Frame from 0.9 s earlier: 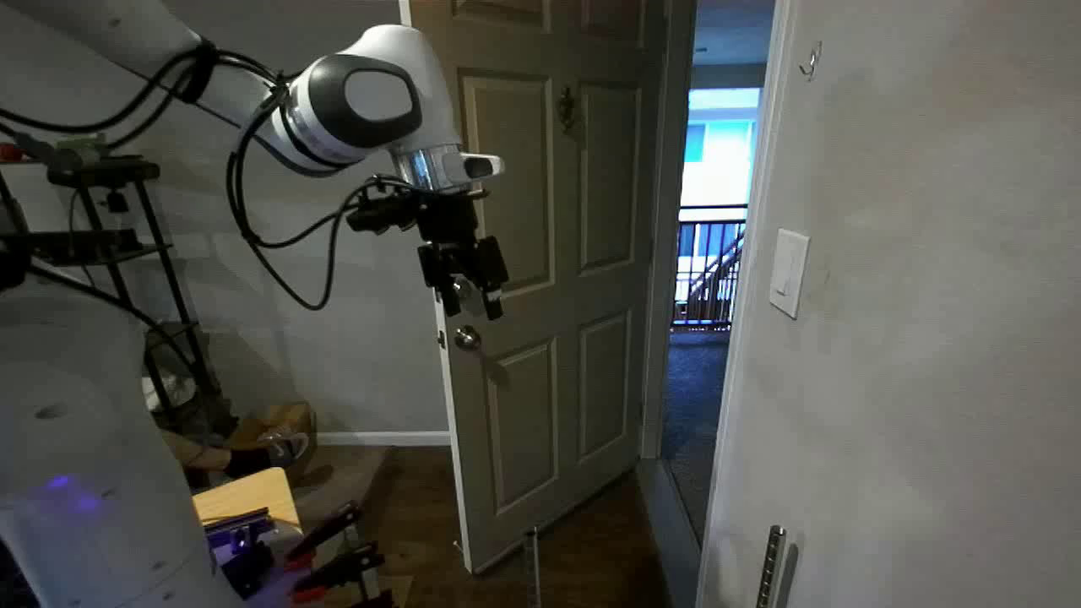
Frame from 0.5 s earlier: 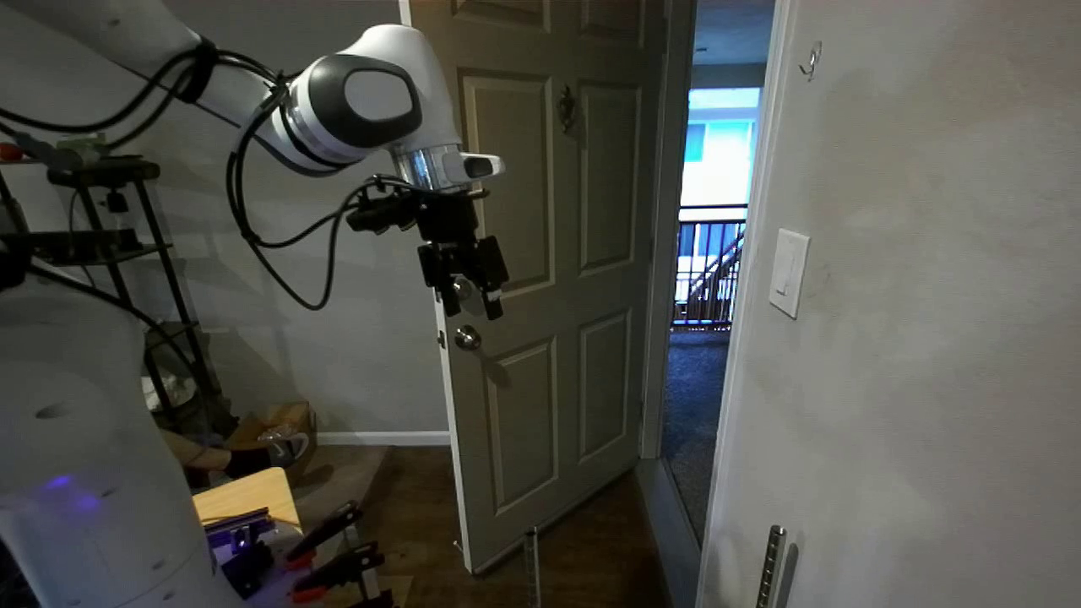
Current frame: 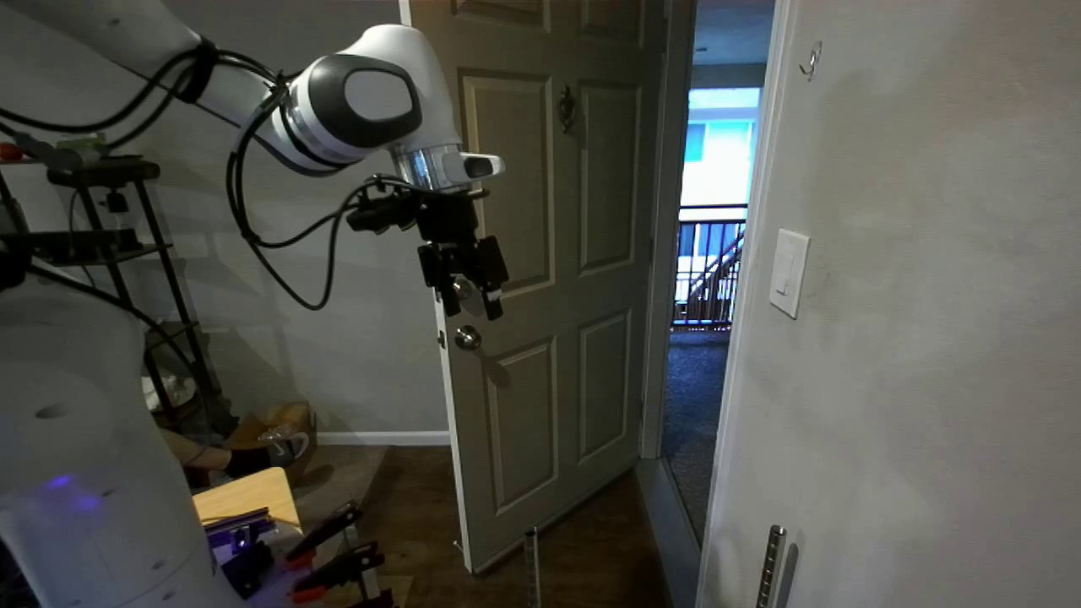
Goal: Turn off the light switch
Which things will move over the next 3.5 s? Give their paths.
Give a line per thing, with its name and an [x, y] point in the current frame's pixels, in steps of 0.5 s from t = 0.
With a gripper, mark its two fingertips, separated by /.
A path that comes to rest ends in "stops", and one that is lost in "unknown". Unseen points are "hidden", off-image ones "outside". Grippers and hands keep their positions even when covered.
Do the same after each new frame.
black robot gripper: [453, 312]/[495, 316] [459, 315]/[495, 320] [498, 323]/[517, 324] [559, 317]/[572, 317] [621, 311]/[628, 309] [668, 305]/[673, 301] [707, 297]/[711, 294] [746, 290]/[749, 286]

